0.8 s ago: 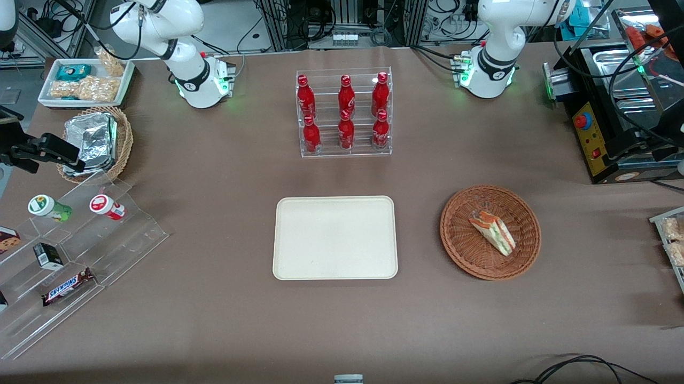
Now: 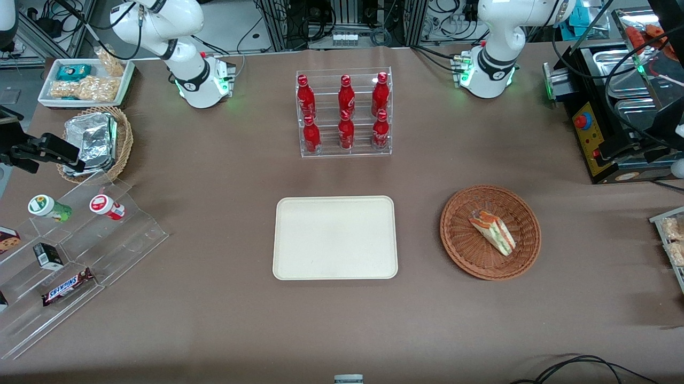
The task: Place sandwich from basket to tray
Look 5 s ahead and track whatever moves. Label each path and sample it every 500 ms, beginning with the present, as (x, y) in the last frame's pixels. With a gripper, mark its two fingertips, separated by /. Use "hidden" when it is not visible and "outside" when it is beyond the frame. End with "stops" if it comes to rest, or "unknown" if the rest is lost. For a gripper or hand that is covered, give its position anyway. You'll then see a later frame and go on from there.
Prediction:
wrapped triangular sandwich: (493, 233) (493, 233) (493, 233) (493, 233) (493, 233) (489, 231) (436, 243) (370, 244) (341, 240) stops
gripper: (599, 162)/(643, 158) (559, 173)/(599, 171) (506, 216)/(537, 206) (498, 235)/(515, 211) (485, 240)/(496, 219) (496, 221)/(501, 216) (435, 233)/(440, 232) (367, 229)/(372, 229) (335, 227)/(340, 227) (335, 229)/(340, 229) (326, 231)/(347, 228)

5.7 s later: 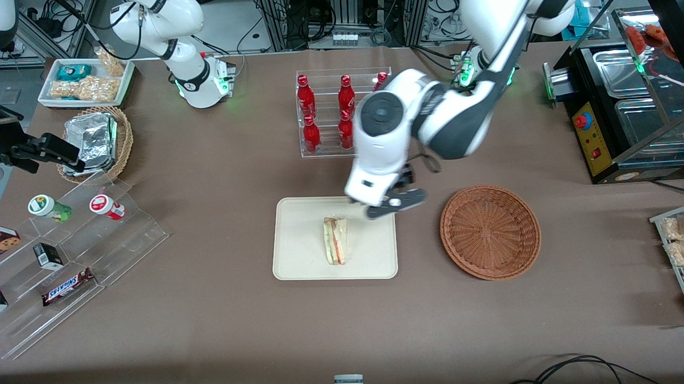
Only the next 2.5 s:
gripper: (363, 202)/(396, 191) (444, 197)/(477, 183) (507, 176)/(542, 163) (559, 152)/(600, 147) (585, 148)/(630, 145) (602, 148)/(646, 144)

